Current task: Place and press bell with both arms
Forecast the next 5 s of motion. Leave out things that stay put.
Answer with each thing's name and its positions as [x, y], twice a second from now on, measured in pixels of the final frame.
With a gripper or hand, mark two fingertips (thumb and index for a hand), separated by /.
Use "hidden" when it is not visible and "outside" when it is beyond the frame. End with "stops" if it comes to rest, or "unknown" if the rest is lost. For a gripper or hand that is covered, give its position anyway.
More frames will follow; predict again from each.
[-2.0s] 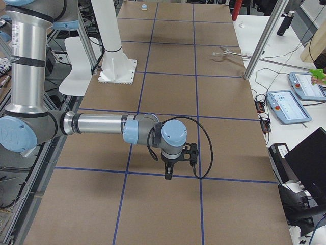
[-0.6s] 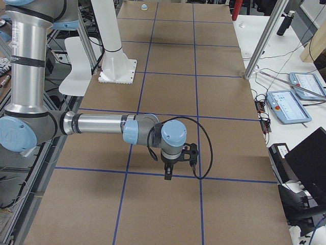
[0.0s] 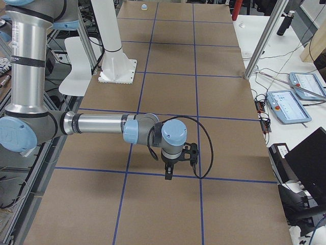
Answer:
human hand: outside outside outside outside outside [318, 11]/[314, 10] [316, 12]/[312, 11] [314, 13]/[310, 11] [312, 14]/[308, 12] [311, 15]/[306, 13] [309, 16]/[305, 15]
robot's left gripper: outside outside outside outside outside outside outside outside outside outside [142, 4]/[150, 6]
robot's right gripper: [169, 156]/[168, 175] [170, 156]/[168, 174] [169, 154]/[168, 172] [169, 153]/[166, 171] [171, 152]/[168, 170] [173, 151]/[170, 169] [174, 149]/[171, 167] stops

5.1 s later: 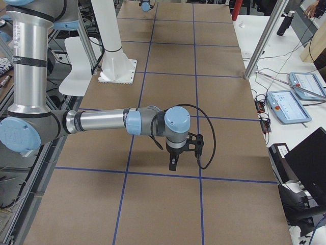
human hand: [309, 16]/[305, 15] [308, 16]/[303, 14] [307, 15]/[302, 13] [306, 15]/[302, 12] [306, 15]/[301, 12] [306, 14]/[301, 11] [306, 14]/[301, 10] [306, 13]/[301, 9] [306, 12]/[302, 8] [307, 11]/[303, 8] [309, 11]/[304, 8]
robot's left gripper: [142, 5]/[150, 7] [142, 6]/[150, 7] [142, 6]/[149, 8] [141, 7]/[149, 8] [141, 7]/[149, 8] [141, 8]/[149, 9] [140, 8]/[148, 8] [140, 7]/[146, 8] [140, 7]/[145, 7] [139, 5]/[145, 5] [137, 2]/[142, 3]

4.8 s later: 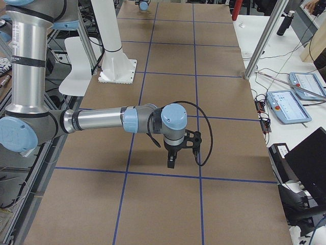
small blue and white bell: hidden hidden hidden hidden hidden hidden [127, 12] [131, 18] [135, 25] [142, 30] [151, 33]
human hand: [308, 11]/[304, 8] [310, 11]/[306, 8] [312, 12]/[307, 10] [313, 14]/[308, 11] [313, 15]/[309, 13] [314, 17]/[310, 15] [315, 18]/[311, 16] [317, 19]/[314, 18] [320, 21]/[317, 19] outside outside
robot's left gripper: [138, 3]/[143, 4] outside/[140, 1] outside/[138, 1] outside/[135, 2] [127, 5]/[133, 7] [124, 10]/[130, 12] [124, 12]/[130, 14] [126, 20]/[132, 22] [131, 28]/[138, 30] [137, 31]/[144, 33] [147, 33]/[154, 35]

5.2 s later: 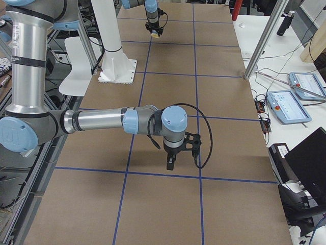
small blue and white bell: [155, 34] [167, 39] [179, 45] [182, 53] [185, 62] [185, 68] [184, 74] [184, 75] [183, 76] [181, 77] [180, 78]
robot's left gripper: [152, 34]/[158, 37] [161, 33]/[166, 37] [177, 43]/[179, 47] [184, 52]/[183, 57] [187, 61]/[185, 65] [187, 69]/[185, 73] [186, 73]/[183, 77] [185, 74]/[182, 79] [185, 74]/[182, 78] [185, 72]/[181, 78] [189, 69]/[185, 74]
robot's right gripper: [174, 148]/[171, 166] [173, 149]/[170, 167] [173, 146]/[172, 163] [173, 145]/[171, 163] [173, 144]/[171, 161] [173, 143]/[171, 161] [172, 143]/[170, 161] [172, 143]/[170, 161] [173, 142]/[172, 159] [175, 140]/[174, 158] [179, 135]/[178, 152]

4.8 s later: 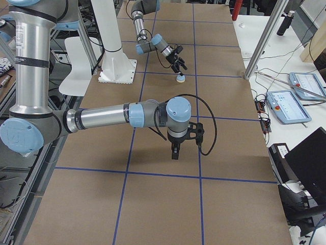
robot's left gripper: [186, 71]/[183, 76] [194, 64]/[191, 70] [200, 48]/[197, 55] [202, 30]/[198, 37] [203, 12]/[198, 19] [203, 4]/[197, 10] [202, 1]/[197, 7] stops
robot's right gripper: [176, 138]/[175, 156] [187, 125]/[186, 141] [196, 104]/[194, 118] [194, 85]/[191, 96] [187, 75]/[185, 84] [184, 68]/[183, 73] [183, 67]/[183, 67] [183, 70]/[183, 70] [182, 74]/[182, 74] stops

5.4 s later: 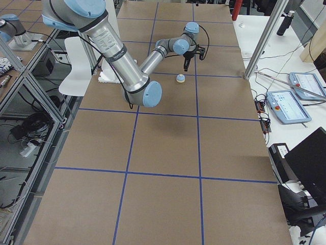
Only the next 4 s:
robot's left gripper: [202, 1]/[197, 7] outside/[195, 4] outside outside outside stops
robot's right gripper: [187, 68]/[186, 72] [188, 72]/[187, 81] [188, 94]/[190, 105] [185, 114]/[188, 128] [185, 130]/[186, 145] [175, 147]/[175, 164] stops

